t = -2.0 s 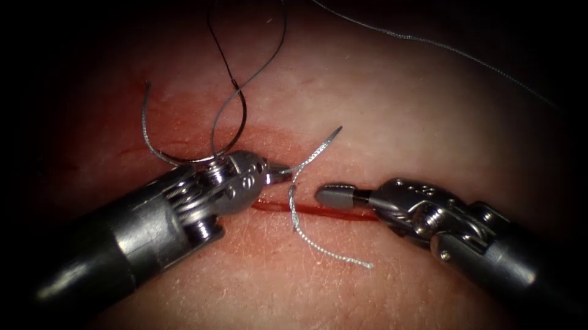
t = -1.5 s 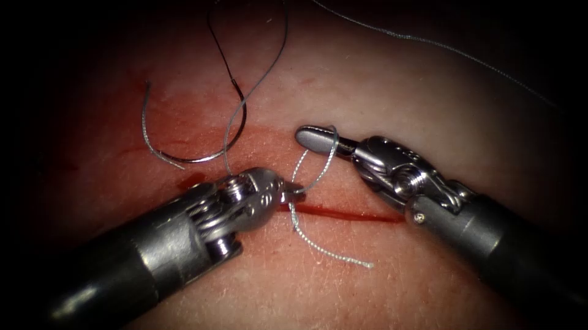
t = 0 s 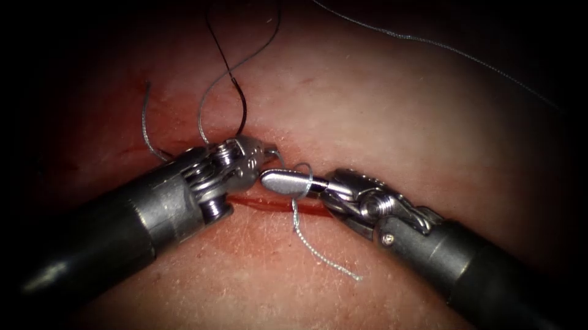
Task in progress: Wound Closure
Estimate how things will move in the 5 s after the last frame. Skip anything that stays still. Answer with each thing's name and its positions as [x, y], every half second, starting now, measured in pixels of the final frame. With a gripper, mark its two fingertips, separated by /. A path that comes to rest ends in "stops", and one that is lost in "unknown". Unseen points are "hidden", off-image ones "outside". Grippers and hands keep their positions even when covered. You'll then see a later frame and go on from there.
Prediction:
left gripper: [277, 150]/[277, 156] [289, 151]/[288, 158] [295, 160]/[295, 167] [297, 168]/[297, 175] [283, 170]/[282, 177] [268, 172]/[267, 180] [263, 164]/[261, 171] [264, 148]/[262, 154] [286, 150]/[284, 156] [288, 156]/[286, 162] [295, 143]/[292, 150]
right gripper: [260, 180]/[263, 173] [267, 215]/[268, 210] [275, 227]/[274, 222] [278, 229]/[277, 224] [270, 190]/[270, 185] [261, 151]/[263, 147] [247, 149]/[250, 144] [231, 171]/[233, 166] [264, 132]/[266, 137] [264, 161]/[267, 166] [262, 234]/[264, 238]

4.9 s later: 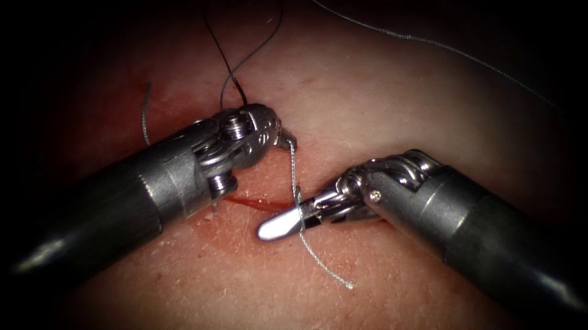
long gray suture thread: [254, 134] [255, 139] [259, 143] [261, 144] [261, 145] [261, 146] [260, 147] [257, 149] [248, 159] [239, 179] [233, 195]
curved suture needle: [221, 138] [221, 138] [221, 138] [221, 138] [221, 138] [221, 138] [221, 138] [221, 138] [221, 138] [218, 144] [212, 160]
short gray thread scrap: [151, 133] [151, 133] [151, 133] [151, 133] [151, 133] [151, 133] [151, 133] [151, 133] [151, 133] [149, 136] [143, 144]
left gripper: [296, 141]/[293, 148] [290, 150]/[288, 157] [305, 158]/[301, 165] [310, 157]/[306, 165] [308, 159]/[305, 166] [308, 159]/[304, 166] [306, 159]/[302, 166] [293, 163]/[289, 171] [259, 229]/[255, 236] [235, 301]/[231, 307] outside
right gripper: [258, 234]/[260, 237] [278, 237]/[280, 241] [287, 255]/[288, 255] [303, 259]/[300, 254] [311, 252]/[308, 247] [309, 262]/[305, 257] [306, 269]/[302, 265] [309, 256]/[305, 251] [320, 178]/[317, 173] [318, 144]/[315, 139] [324, 126]/[322, 121]

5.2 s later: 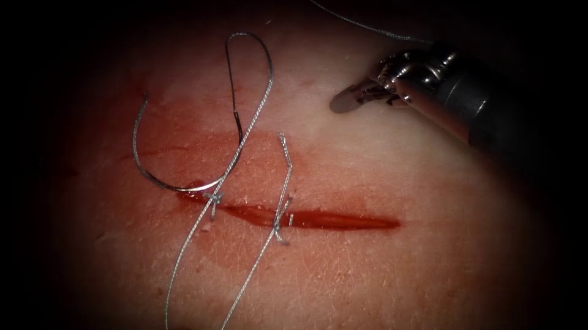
long gray suture thread: [231, 200] [237, 174] [242, 150] [246, 132] [249, 115] [247, 129] [240, 163] [233, 198] [236, 196] [241, 164] [246, 115]
left gripper: outside outside [216, 237]/[213, 246] [237, 186]/[235, 196] [258, 134]/[258, 146] outside outside outside outside [207, 256]/[204, 260] [225, 140]/[224, 149]
right gripper: [333, 110]/[331, 105] [323, 141]/[332, 128] [312, 166]/[329, 148] [291, 164]/[309, 147] [271, 162]/[289, 147] [269, 158]/[283, 146] [279, 153]/[287, 144] [288, 148]/[291, 143] [304, 143]/[306, 138] [343, 123]/[350, 113] [370, 113]/[383, 96]

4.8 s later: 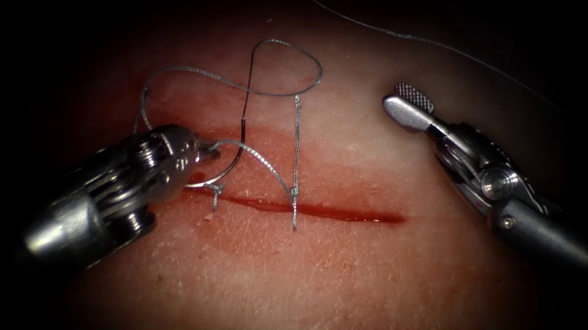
long gray suture thread: [244, 117] [249, 111] [253, 105] [257, 99] [266, 107] [262, 106] [264, 110] [266, 111] [270, 110] [270, 114] [267, 120]
left gripper: [220, 145]/[219, 154] [234, 132]/[232, 141] [248, 120]/[246, 128] [262, 107]/[260, 116] [247, 66]/[245, 150] [210, 33]/[210, 105] [228, 63]/[228, 95] [246, 81]/[246, 88] [262, 79]/[262, 87] [264, 128]/[263, 135] [252, 170]/[250, 177]
right gripper: [384, 101]/[398, 85] [348, 131]/[360, 113] [312, 162]/[323, 141] [277, 192]/[286, 170] [300, 176]/[302, 169] [299, 183]/[302, 175] [336, 159]/[342, 136] [340, 156]/[346, 130] [294, 185]/[298, 173] [251, 191]/[254, 184] [233, 162]/[236, 155]

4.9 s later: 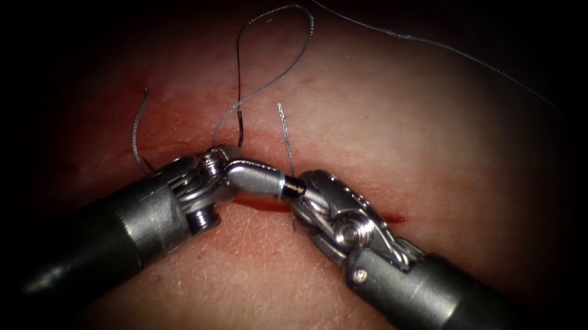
long gray suture thread: [266, 119] [270, 121] [276, 126] [276, 128] [275, 125] [270, 122] [258, 123] [260, 134] [266, 142] [273, 150] [251, 173]
curved suture needle: [207, 162] [207, 162] [207, 162] [207, 162] [207, 162] [205, 160] [197, 151] [191, 152] [191, 154] stops
short gray thread scrap: [139, 142] [139, 142] [139, 142] [139, 142] [139, 142] [139, 142] [143, 145] [151, 157] stops
left gripper: [250, 169]/[248, 175] [260, 177]/[257, 184] [278, 182]/[277, 190] [271, 179]/[270, 186] [268, 170]/[268, 177] [263, 144]/[262, 150] [250, 64]/[246, 67] [247, 51]/[243, 53] [256, 37]/[252, 39] [265, 23]/[260, 25] [243, 71]/[238, 72]
right gripper: [226, 171]/[229, 163] [260, 126]/[266, 120] [266, 125]/[273, 121] [269, 120]/[313, 111] [272, 120]/[295, 114] [277, 140]/[282, 136] [285, 234]/[289, 228] [279, 292]/[282, 286] outside outside outside

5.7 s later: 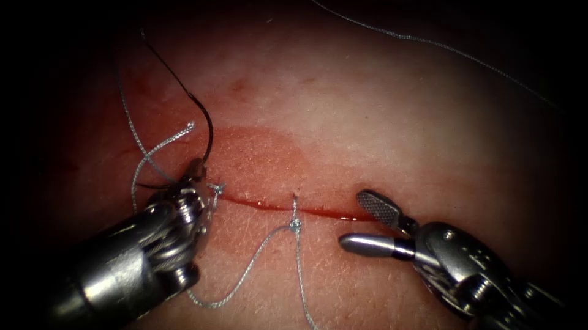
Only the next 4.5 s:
long gray suture thread: [211, 211] [251, 165] [266, 148] [270, 141] [293, 76] [291, 78] [239, 159] [224, 184] [366, 170] [366, 170]
curved suture needle: [190, 157] [192, 154] [196, 153] [198, 152] [198, 152] [201, 153] [202, 159] [203, 167] [212, 170] [212, 170]
short gray thread scrap: [149, 159] [149, 159] [150, 156] [150, 155] [150, 155] [150, 155] [148, 156] [151, 165] [178, 182] [178, 182]
left gripper: [202, 159]/[197, 159] outside outside outside outside outside [234, 133]/[257, 224] [183, 193]/[217, 308] [116, 74]/[199, 241] [177, 209]/[221, 329]
right gripper: [340, 241]/[359, 193] [299, 234]/[323, 183] [267, 227]/[297, 180] [241, 213]/[273, 169] [241, 185]/[252, 170] [268, 187]/[278, 172] [355, 215]/[383, 169] [329, 231]/[358, 186] [324, 234]/[353, 189] [323, 235]/[352, 191]

